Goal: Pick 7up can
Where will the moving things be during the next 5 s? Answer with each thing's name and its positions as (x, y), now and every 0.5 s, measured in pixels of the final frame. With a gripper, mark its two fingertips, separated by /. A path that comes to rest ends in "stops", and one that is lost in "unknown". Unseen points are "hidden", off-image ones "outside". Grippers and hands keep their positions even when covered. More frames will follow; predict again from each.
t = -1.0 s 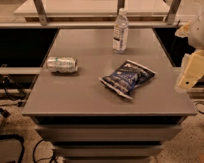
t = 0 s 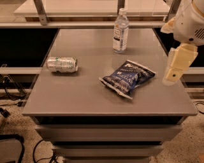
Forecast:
robot gripper: (168, 83)/(162, 31) (146, 78)/(136, 28) (125, 75)/(115, 27) (108, 74)/(99, 27) (98, 76)/(91, 29) (88, 77)/(84, 32) (80, 76)/(78, 33) (74, 75)/(73, 35) (70, 74)/(69, 36) (68, 77)/(68, 41) (66, 80)/(67, 46)

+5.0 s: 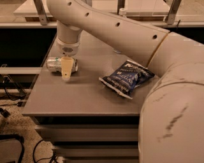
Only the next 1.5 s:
silver 7up can: (62, 65) (60, 62) (58, 59) (56, 52)
robot gripper: (66, 80)/(67, 46) (63, 73)/(64, 57) (61, 68)/(62, 55) (60, 62)/(62, 49)

